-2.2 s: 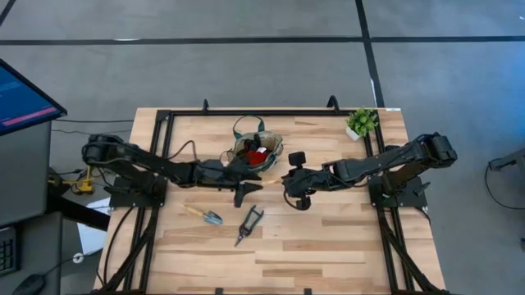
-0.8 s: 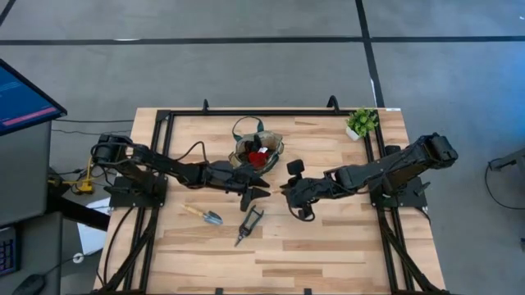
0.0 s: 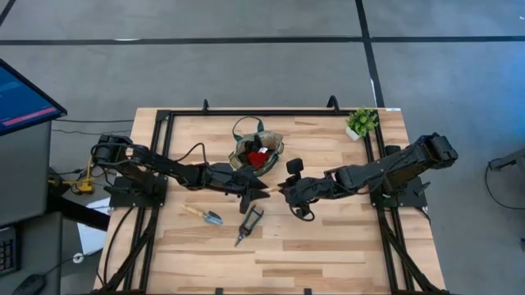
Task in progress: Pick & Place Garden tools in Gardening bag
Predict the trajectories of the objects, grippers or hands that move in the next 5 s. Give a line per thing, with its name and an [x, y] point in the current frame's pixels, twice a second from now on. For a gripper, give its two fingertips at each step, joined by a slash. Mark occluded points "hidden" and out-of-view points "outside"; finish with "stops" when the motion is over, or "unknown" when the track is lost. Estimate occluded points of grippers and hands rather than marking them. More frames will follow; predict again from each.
small trowel with wooden handle: [279, 188] [279, 188] [278, 184] [278, 179] [277, 175] stops
robot's left gripper: [269, 191]/[270, 197] [269, 192]/[269, 195] [270, 193]/[270, 195] [269, 191]/[269, 194] [262, 178]/[262, 181] [257, 176]/[257, 178] [258, 177]/[258, 180] [258, 175]/[258, 178] stops
robot's right gripper: [279, 188]/[278, 185] [279, 188]/[278, 185] [279, 192]/[276, 177] [297, 187]/[296, 176] [309, 189]/[309, 185] [301, 185]/[301, 185] [304, 171]/[304, 169] [287, 177]/[289, 164] [278, 171]/[279, 162] [279, 167]/[279, 166] [278, 168]/[278, 168]

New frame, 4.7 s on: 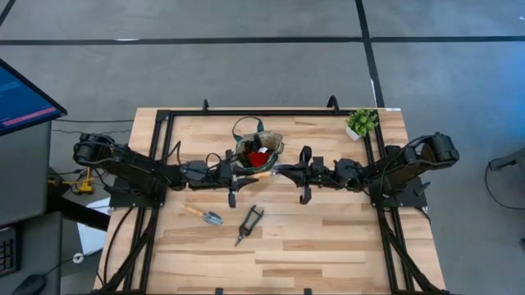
small trowel with wooden handle: [272, 172] [276, 171] [278, 173] [272, 187] [264, 189] [259, 189] stops
robot's left gripper: [258, 175]/[258, 178] [258, 172]/[258, 180] [258, 175]/[258, 185] [259, 177]/[259, 190] [259, 177]/[259, 188] [258, 175]/[259, 186] [259, 175]/[259, 187] [262, 179]/[262, 186] [262, 182]/[262, 182] stops
robot's right gripper: [278, 167]/[278, 167] [281, 168]/[281, 168] [285, 169]/[285, 169] [277, 186]/[277, 186] [266, 188]/[266, 188] [260, 188]/[260, 188] [258, 188]/[258, 188] [259, 189]/[259, 189] [259, 189]/[259, 189] [259, 188]/[259, 188] [264, 192]/[261, 182]

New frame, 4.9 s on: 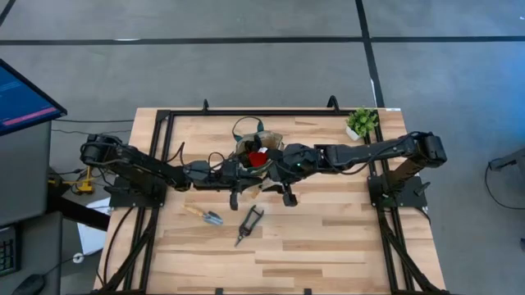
small trowel with wooden handle: [260, 187] [260, 185] [256, 175] [240, 166] [227, 158] [232, 156] [236, 156] [238, 157] [236, 156] [233, 153] [231, 153]
robot's left gripper: [262, 180]/[262, 180] [262, 181]/[262, 181] [255, 169]/[255, 170] [233, 156]/[233, 157] [225, 154]/[225, 154] [231, 149]/[231, 149] [237, 149]/[237, 149] [241, 155]/[241, 155] [233, 152]/[233, 152] [230, 146]/[231, 147] [224, 150]/[227, 156]
robot's right gripper: [262, 191]/[260, 184] [266, 189]/[263, 174] [279, 185]/[278, 171] [279, 183]/[279, 182] [272, 179]/[272, 179] [280, 185]/[280, 185] [282, 189]/[282, 189] stops

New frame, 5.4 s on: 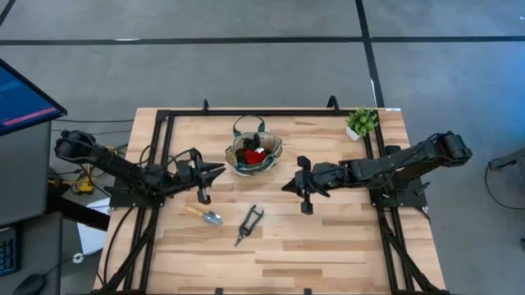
robot's left gripper: [225, 165]/[226, 168] [223, 183]/[223, 183] [222, 183]/[222, 183] [222, 182]/[222, 183] [223, 183]/[223, 183] [233, 203]/[233, 203] [242, 216]/[242, 217] [241, 221]/[241, 221] [255, 221]/[255, 221] [263, 217]/[263, 217] [250, 205]/[250, 205]
robot's right gripper: [282, 189]/[282, 189] [279, 193]/[279, 193] [267, 215]/[267, 215] [261, 219]/[259, 215] [263, 222]/[259, 213] [264, 215]/[262, 210] [270, 211]/[270, 210] [274, 204]/[274, 204] [277, 205]/[277, 205] [280, 208]/[280, 208] [271, 217]/[271, 217]

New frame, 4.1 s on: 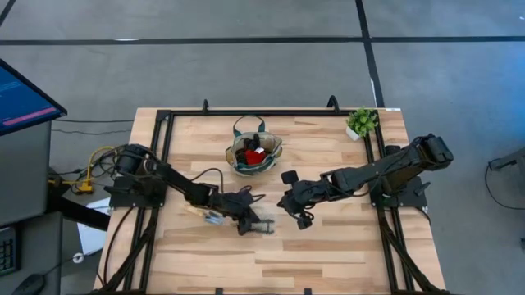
green-handled pruning shears: [255, 226] [255, 226] [254, 226] [254, 225] [254, 225] [254, 225] [258, 217] [262, 208] [276, 193] [285, 183] [283, 189]
robot's left gripper: [258, 220]/[258, 220] [262, 215]/[262, 215] [245, 205]/[245, 205] [232, 200]/[232, 200] [231, 200]/[231, 200] [232, 200]/[232, 200] [232, 200]/[232, 200] [232, 200]/[232, 200] [232, 200]/[232, 200] [232, 200]/[232, 200] [243, 179]/[245, 182]
robot's right gripper: [277, 205]/[277, 205] [280, 210]/[280, 210] [267, 217]/[267, 217] [261, 219]/[260, 213] [264, 226]/[262, 214] [265, 222]/[263, 216] [270, 212]/[269, 206] [275, 202]/[275, 201] [289, 189]/[288, 189] [296, 179]/[296, 179] [296, 173]/[296, 172]

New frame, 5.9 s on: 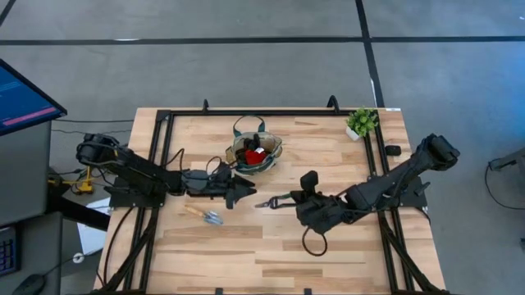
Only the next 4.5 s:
green-handled pruning shears: [280, 202] [280, 201] [281, 201] [280, 199] [280, 199] [280, 198] [280, 198] [281, 194] [283, 187] [284, 180]
robot's left gripper: [255, 185]/[256, 191] [263, 195]/[265, 201] [273, 201]/[274, 208] [272, 204]/[273, 206] [272, 204]/[272, 204] [273, 202]/[273, 203] [272, 203]/[272, 204] [273, 199]/[273, 199] [276, 190]/[276, 191] [277, 184]/[277, 185]
robot's right gripper: [291, 193]/[291, 192] [291, 193]/[291, 193] [290, 194]/[290, 193] [290, 192]/[290, 191] [290, 193]/[290, 192] [290, 190]/[289, 187] [292, 195]/[291, 187] [316, 199]/[316, 194] [314, 199]/[314, 198] [315, 186]/[315, 185]

